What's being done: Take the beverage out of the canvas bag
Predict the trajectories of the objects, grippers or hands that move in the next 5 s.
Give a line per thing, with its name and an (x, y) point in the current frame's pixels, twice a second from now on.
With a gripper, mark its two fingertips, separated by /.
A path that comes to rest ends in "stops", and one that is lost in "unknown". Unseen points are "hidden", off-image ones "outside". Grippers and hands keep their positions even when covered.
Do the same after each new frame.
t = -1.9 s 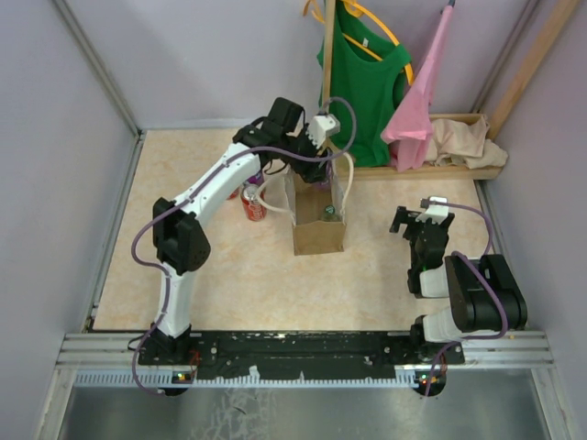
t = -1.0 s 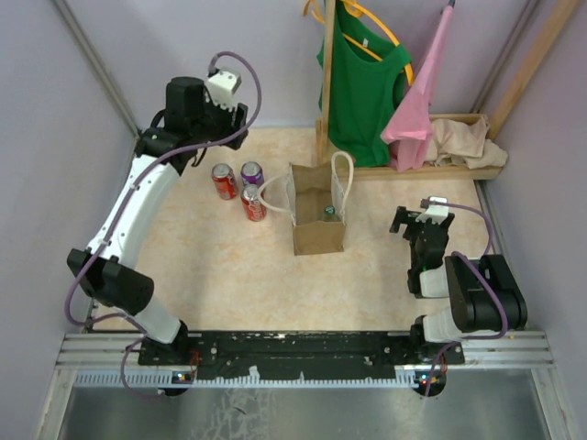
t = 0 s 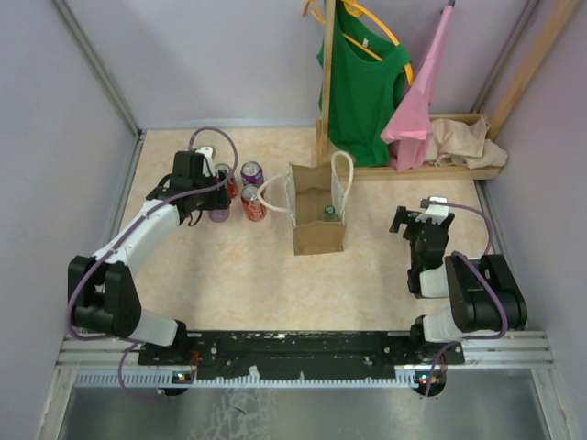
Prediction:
robot's left gripper: (208, 201)/(230, 200) (214, 202)/(234, 200) (214, 203)/(234, 201) (206, 190)/(234, 187) (208, 154)/(238, 157) (282, 140)/(302, 162) (317, 173)/(330, 196) (326, 193)/(336, 218) (328, 196)/(338, 220) stops

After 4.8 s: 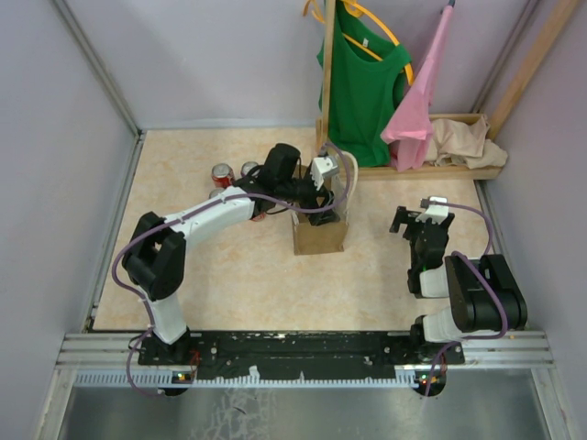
clear bottle with green cap: hidden hidden hidden (328, 221) (328, 221) (328, 221) (328, 221) hidden hidden (323, 216) (317, 210)
robot's left gripper: (330, 197)/(340, 219) (330, 197)/(340, 219) (329, 196)/(340, 218) (325, 193)/(337, 214) (322, 199)/(334, 219) (325, 203)/(334, 220) (326, 204)/(335, 221) (328, 203)/(336, 221) (328, 205)/(336, 221) (333, 201)/(336, 208) (323, 194)/(327, 201)

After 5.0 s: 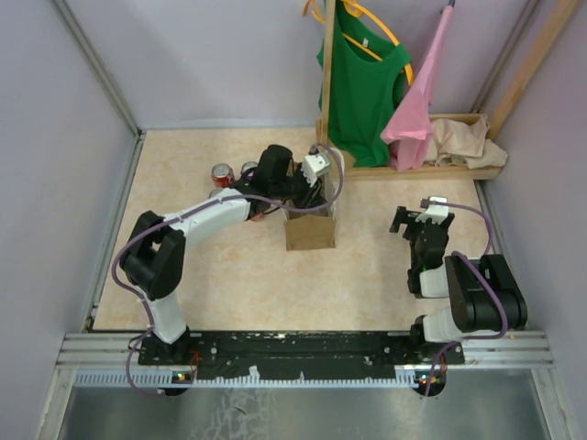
clear bottle with green cap: (316, 210) (310, 184) (276, 157) (221, 176) (225, 214) (231, 222) (235, 227) (239, 230) stops
robot's left gripper: (321, 193)/(326, 200) (318, 160)/(323, 168) (282, 122)/(291, 129) (212, 146)/(224, 150) (220, 206)/(230, 208) (220, 198)/(230, 198) (228, 203)/(237, 204) (235, 205)/(244, 206) (226, 195)/(252, 200) (196, 170)/(229, 171) (132, 186)/(164, 174)

